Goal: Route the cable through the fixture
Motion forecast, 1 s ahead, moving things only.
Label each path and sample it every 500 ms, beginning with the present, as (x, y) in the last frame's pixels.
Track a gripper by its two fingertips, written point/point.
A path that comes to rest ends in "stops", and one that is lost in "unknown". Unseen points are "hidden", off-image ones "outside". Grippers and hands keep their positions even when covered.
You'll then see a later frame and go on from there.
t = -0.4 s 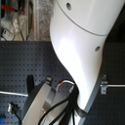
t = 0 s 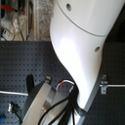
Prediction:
white cable: (62, 93) (60, 88) (59, 83)
robot's right gripper: (44, 70)/(45, 69) (41, 61)/(42, 60) (37, 57)/(37, 56)

